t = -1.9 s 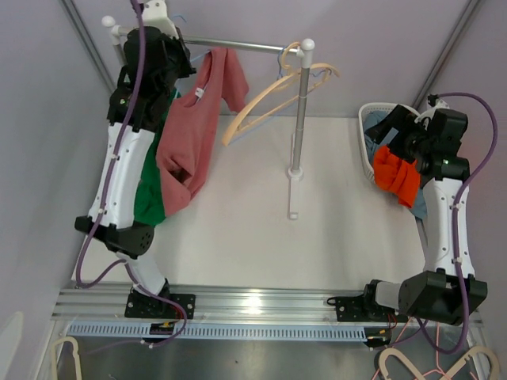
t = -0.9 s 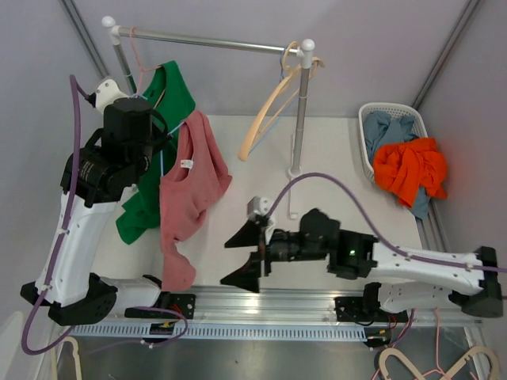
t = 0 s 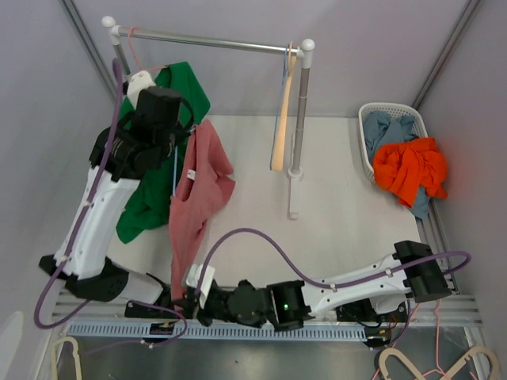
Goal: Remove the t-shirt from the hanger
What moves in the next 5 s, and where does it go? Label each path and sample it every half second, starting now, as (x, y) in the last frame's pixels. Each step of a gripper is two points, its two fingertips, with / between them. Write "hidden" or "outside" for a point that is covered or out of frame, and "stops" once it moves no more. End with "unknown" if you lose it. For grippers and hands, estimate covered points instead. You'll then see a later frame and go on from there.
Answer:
dusty pink t-shirt: (196, 196) (209, 218) (226, 216) (220, 214) (251, 247) (391, 124) (377, 137) (394, 113) (399, 133) (399, 140) (398, 143)
light blue wire hanger: (182, 157) (178, 176) (129, 236) (141, 205) (169, 155) (186, 127) (201, 104) (216, 93) (233, 90) (242, 89) (254, 89)
wooden hanger: (284, 103) (289, 104) (293, 103) (295, 102) (292, 101) (312, 80) (273, 83) (285, 91) (284, 86) (280, 87) (286, 91)
blue wire hanger: (280, 101) (283, 103) (288, 104) (288, 104) (288, 103) (307, 85) (265, 87) (282, 95) (279, 86) (274, 87) (283, 89)
robot's left gripper: (175, 128)/(175, 128) (182, 134)/(182, 134) (110, 211)/(110, 211) (138, 166)/(138, 166) (165, 111)/(165, 111) (182, 87)/(182, 87) (194, 66)/(194, 66) (213, 53)/(213, 53) (234, 51)/(234, 51) (247, 54)/(247, 54) (252, 54)/(263, 55)
robot's right gripper: (172, 300)/(172, 300) (223, 291)/(223, 291) (275, 226)/(278, 226) (194, 236)/(217, 224) (267, 262)/(267, 262) (412, 73)/(412, 73) (399, 113)/(399, 113) (426, 79)/(426, 79) (418, 113)/(418, 113) (390, 126)/(410, 143) (397, 112)/(420, 129)

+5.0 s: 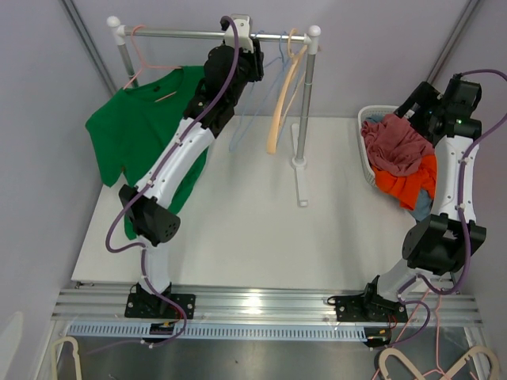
green t-shirt: (159, 142) (159, 142) (159, 142) (159, 142) (168, 142) (179, 139) (203, 148) (206, 152) (216, 154) (214, 147) (217, 140)
light blue wire hanger: (255, 89) (255, 89) (261, 92) (258, 92) (260, 92) (264, 91) (262, 91) (255, 110) (258, 91) (259, 102) (259, 85)
pink wire hanger: (149, 83) (149, 83) (149, 83) (149, 83) (162, 87) (179, 79) (211, 93) (212, 91) (222, 84) (216, 82) (220, 73)
wooden hanger: (287, 91) (283, 91) (286, 92) (295, 93) (289, 93) (295, 92) (295, 90) (289, 102) (299, 104) (284, 100) (281, 84)
blue wire hanger: (284, 89) (269, 90) (280, 90) (283, 93) (274, 93) (286, 91) (284, 91) (276, 107) (281, 106) (274, 100) (274, 85)
metal clothes rack: (222, 104) (222, 104) (222, 104) (222, 104) (222, 104) (222, 104) (222, 104) (216, 117) (216, 116) (217, 113) (219, 105)
robot's left gripper: (251, 54)/(263, 55) (203, 46)/(232, 47) (115, 78)/(146, 69) (133, 64)/(160, 61) (155, 55)/(155, 55) (170, 42)/(170, 42) (211, 61)/(211, 61) (202, 61)/(202, 61) (213, 39)/(213, 39) (207, 38)/(207, 38) (214, 25)/(214, 25)
robot's right gripper: (396, 112)/(419, 130) (389, 113)/(412, 131) (367, 120)/(391, 135) (363, 126)/(387, 140) (361, 128)/(384, 140) (359, 130)/(382, 142) (349, 132)/(373, 140) (266, 189)/(278, 162) (217, 212)/(230, 187) (191, 206)/(212, 181) (187, 181)/(213, 157)

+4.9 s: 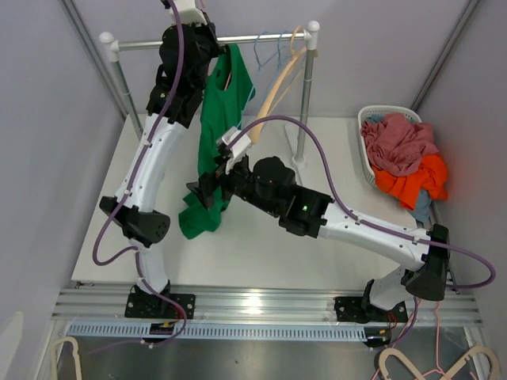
green t-shirt: (217, 141) (219, 133) (219, 154) (221, 147) (214, 152) (213, 173) (215, 221) (214, 222) (213, 228) (214, 243) (309, 193)
pink wire hanger: (220, 73) (218, 71) (224, 96) (219, 89) (206, 92) (201, 111) (137, 184) (111, 247) (117, 250) (118, 246) (146, 231)
wooden hanger: (280, 85) (287, 78) (303, 85) (303, 82) (310, 78) (306, 80) stops
blue wire hanger: (273, 85) (280, 79) (283, 86) (286, 84) stops
robot's left gripper: (212, 27)/(212, 27) (210, 30)/(210, 30) (218, 61)/(218, 61) (214, 53)/(214, 53) (200, 49)/(200, 49) (203, 60)/(203, 60) (139, 103)/(139, 103) (112, 185)/(112, 185) (121, 191)/(121, 191) (123, 189)/(123, 189) (154, 178)/(154, 178)
robot's right gripper: (188, 183)/(213, 159) (189, 176)/(216, 155) (193, 178)/(219, 156) (196, 196)/(221, 172) (207, 200)/(207, 200) (202, 259)/(202, 259) (230, 235)/(230, 235) (238, 208)/(238, 208) (209, 207)/(233, 198) (215, 232)/(221, 228) (314, 203)/(316, 203)

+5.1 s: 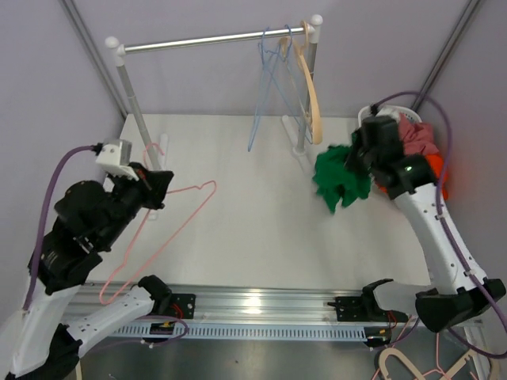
green t-shirt: (342, 174) (403, 98) (396, 137) stops
light blue wire hanger: (263, 89) (262, 88) (261, 88) (260, 88) (259, 87) (259, 80) stops
pink wire hanger: (155, 226) (171, 203) (169, 167) (183, 141) (201, 112) (217, 83) (222, 88) (213, 89) (224, 86) (216, 88) (223, 87)
wooden hanger: (304, 83) (303, 83) (299, 84) (297, 84) (294, 82) (292, 75) (289, 77) (290, 77) (288, 77) (292, 77) (294, 78)
robot's left gripper: (172, 172)/(172, 172) (185, 149)/(185, 149) (171, 120)/(171, 120) (184, 93)/(184, 93) (203, 64)/(203, 64) (222, 39)/(222, 39) (226, 55)/(226, 55) (211, 66)/(226, 66) (161, 55)/(195, 51) (179, 175)/(203, 175) (178, 199)/(201, 201)
robot's right gripper: (348, 158)/(350, 159) (421, 113)/(422, 114) (392, 136)/(410, 151) (412, 103)/(436, 121) (380, 115)/(408, 130) (375, 121)/(404, 135) (376, 124)/(406, 137) (373, 126)/(403, 139) (360, 135)/(389, 146) (340, 190)/(364, 195) (336, 203)/(358, 205)

